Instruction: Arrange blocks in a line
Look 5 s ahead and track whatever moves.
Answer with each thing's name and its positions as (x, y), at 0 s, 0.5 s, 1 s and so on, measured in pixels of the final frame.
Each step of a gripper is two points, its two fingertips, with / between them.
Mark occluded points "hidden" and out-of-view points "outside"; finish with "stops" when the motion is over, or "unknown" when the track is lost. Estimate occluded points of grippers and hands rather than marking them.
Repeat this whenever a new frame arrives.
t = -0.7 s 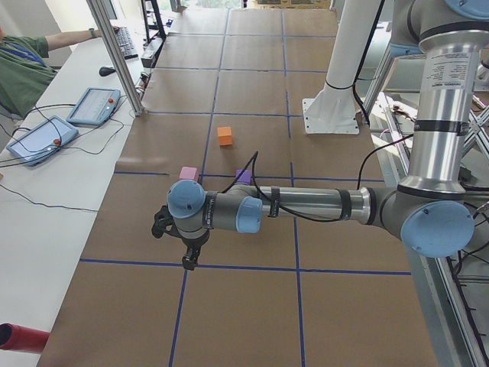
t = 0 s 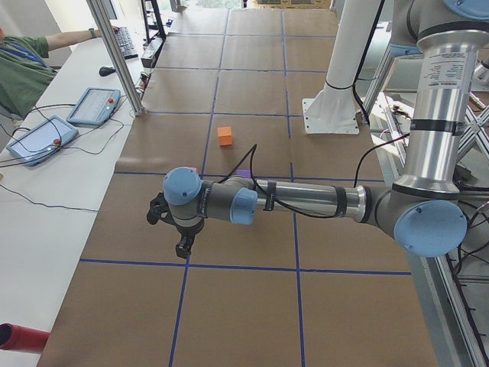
orange cube: (225, 136) (225, 136) (225, 136) (225, 136) (225, 136) (225, 136) (222, 137) (219, 148) (216, 173) (216, 180) (216, 180)
black robot gripper: (182, 258)/(186, 248) (191, 216)/(194, 207) (200, 175)/(202, 167) (209, 139)/(210, 132) (219, 138)/(220, 131) (224, 143)/(225, 135) (222, 145)/(223, 136) (218, 156)/(219, 147) (214, 180)/(215, 171) (208, 186)/(209, 177) (202, 185)/(203, 176)

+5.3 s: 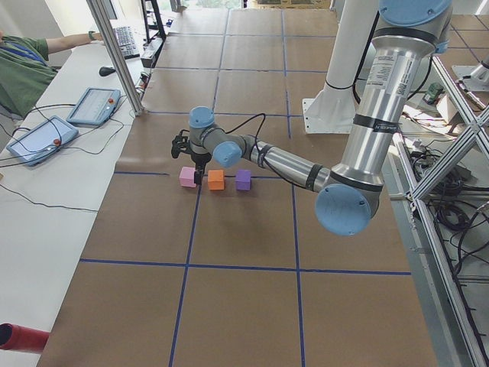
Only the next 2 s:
black robot gripper: (198, 184)/(199, 176) (194, 225)/(196, 216) (190, 266)/(193, 255) (188, 277)/(192, 266) (187, 275)/(191, 265)

